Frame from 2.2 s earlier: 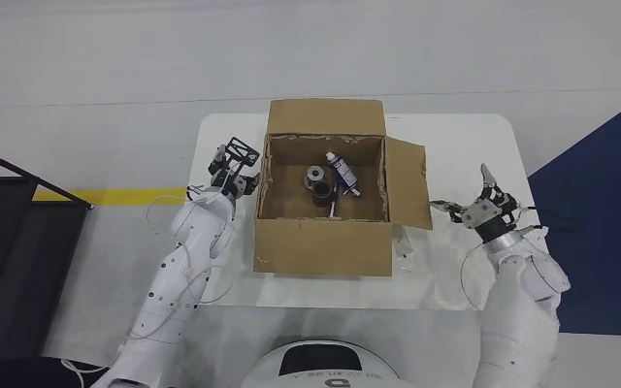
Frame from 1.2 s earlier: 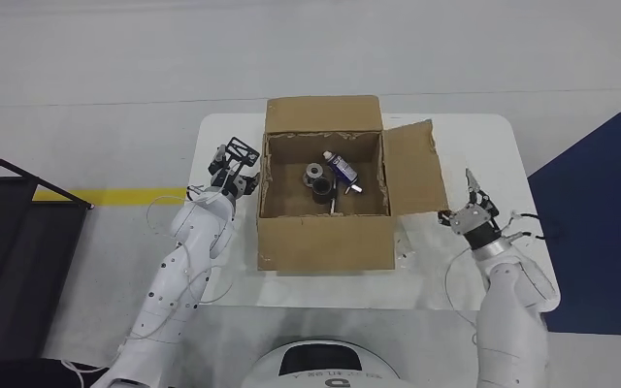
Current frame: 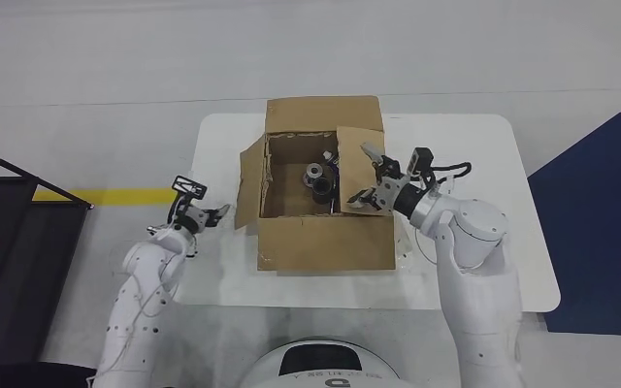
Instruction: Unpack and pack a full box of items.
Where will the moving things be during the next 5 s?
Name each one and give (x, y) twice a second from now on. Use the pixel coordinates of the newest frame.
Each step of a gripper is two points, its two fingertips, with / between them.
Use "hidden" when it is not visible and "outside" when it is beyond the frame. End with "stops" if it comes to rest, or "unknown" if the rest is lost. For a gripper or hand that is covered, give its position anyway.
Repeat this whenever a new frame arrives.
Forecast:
robot's left gripper: (182, 187)/(230, 207) (199, 189)/(243, 212) (203, 183)/(245, 205) (186, 154)/(232, 180) (254, 137)/(293, 182) (270, 139)/(311, 182) (282, 137)/(323, 178) (282, 137)/(323, 178) (284, 143)/(325, 183) stops
robot's right gripper: (362, 142)/(350, 195) (361, 146)/(350, 199) (357, 148)/(349, 201) (370, 142)/(357, 193) (399, 153)/(373, 194) (400, 152)/(373, 194) (400, 152)/(373, 194) (400, 152)/(373, 194) (429, 114)/(401, 156) (461, 103)/(426, 144) (425, 82)/(400, 122)

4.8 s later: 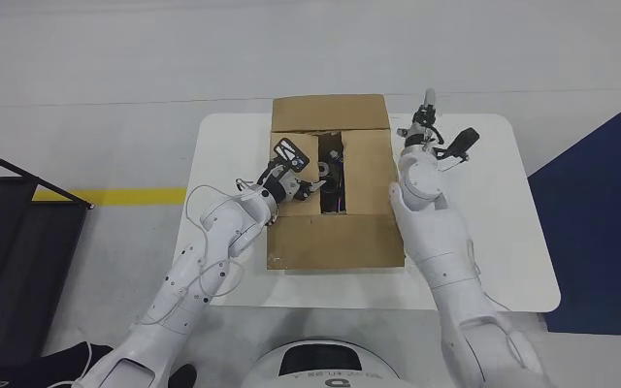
robot's left gripper: (284, 143)/(325, 183) (284, 143)/(325, 183) (287, 134)/(330, 181) (254, 137)/(302, 184) (205, 168)/(254, 204) (221, 189)/(263, 229) (225, 174)/(270, 213) (239, 142)/(283, 178) (245, 127)/(287, 158) (251, 128)/(290, 160) (251, 128)/(290, 160)
robot's right gripper: (433, 88)/(408, 129) (427, 76)/(395, 115) (436, 74)/(398, 114) (419, 85)/(398, 132) (390, 94)/(389, 144) (380, 91)/(383, 141) (395, 81)/(393, 132) (460, 54)/(420, 106) (419, 75)/(399, 131) (419, 79)/(400, 134) (411, 104)/(413, 152)

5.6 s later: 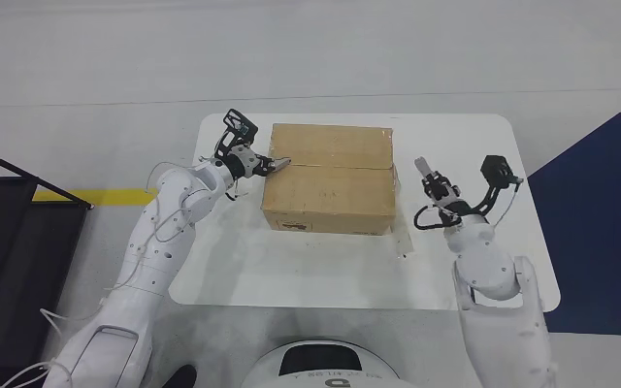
clear tape strip: (401, 217) (401, 217) (399, 214) (394, 193) (388, 167) (356, 159) (343, 166) (337, 168) stops
robot's right gripper: (417, 157)/(443, 187) (392, 197)/(434, 216) (377, 192)/(413, 211) (391, 161)/(408, 190) (403, 147)/(425, 179) (325, 144)/(376, 165) (315, 112)/(346, 150) (366, 103)/(378, 149) (378, 121)/(389, 167) (393, 120)/(394, 166) (430, 129)/(417, 173)

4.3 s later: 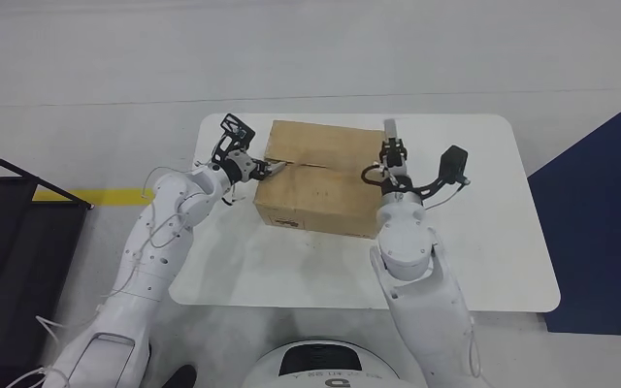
brown cardboard box: (325, 178) (325, 178) (325, 178) (325, 178) (325, 178) (325, 178) (329, 179) (335, 180) (340, 180) (345, 180) (347, 180)
clear tape strip: (337, 168) (337, 168) (337, 168) (337, 168) (337, 168) (337, 168) (338, 169) (340, 171) (343, 172) stops
robot's left gripper: (247, 135)/(286, 166) (245, 131)/(285, 163) (246, 132)/(285, 164) (247, 132)/(287, 164) (240, 128)/(281, 158) (207, 142)/(250, 163) (236, 142)/(275, 168) (255, 144)/(292, 175) (236, 127)/(278, 161) (248, 122)/(289, 163) (242, 123)/(284, 163)
robot's right gripper: (389, 117)/(392, 163) (424, 119)/(411, 163) (422, 128)/(408, 172) (415, 124)/(399, 168) (389, 125)/(379, 170) (375, 125)/(371, 170) (367, 125)/(366, 170) (357, 128)/(356, 172) (357, 124)/(353, 168) (323, 119)/(324, 162) (389, 105)/(369, 147)

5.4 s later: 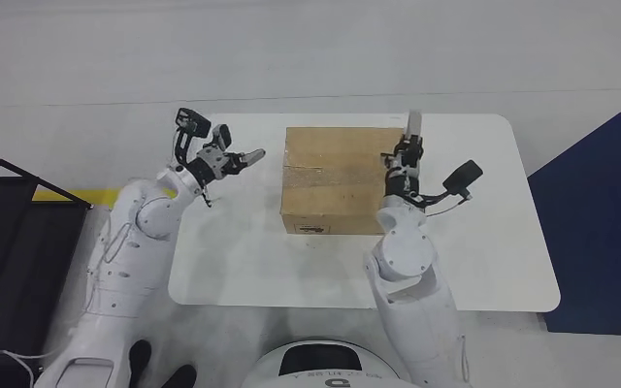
clear tape strip: (347, 175) (347, 175) (347, 175) (347, 175) (343, 172) (334, 168) stops
robot's left gripper: (226, 129)/(265, 153) (222, 138)/(262, 163) (251, 173)/(245, 154) (270, 178)/(271, 168) (275, 161)/(275, 161) (266, 157)/(266, 157) (263, 163)/(264, 162) stops
robot's right gripper: (416, 110)/(395, 151) (412, 103)/(394, 146) (412, 103)/(394, 146) (412, 103)/(394, 146) (412, 103)/(394, 146) (412, 103)/(394, 146) (412, 103)/(394, 146) (407, 113)/(393, 156) (391, 123)/(387, 169) (357, 125)/(362, 172) (300, 125)/(319, 170)

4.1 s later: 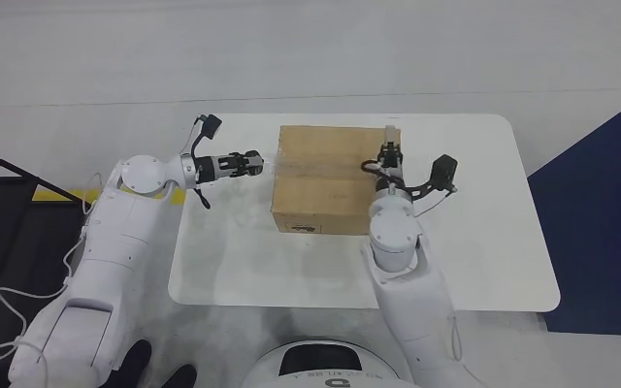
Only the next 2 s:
robot's left gripper: (264, 160)/(264, 160) (266, 161)/(266, 161) (268, 162)/(268, 162) (248, 162)/(255, 151) (230, 170)/(237, 151)
robot's right gripper: (390, 125)/(388, 171) (346, 125)/(354, 172) (290, 126)/(310, 169) (260, 127)/(287, 169) (280, 84)/(287, 135)

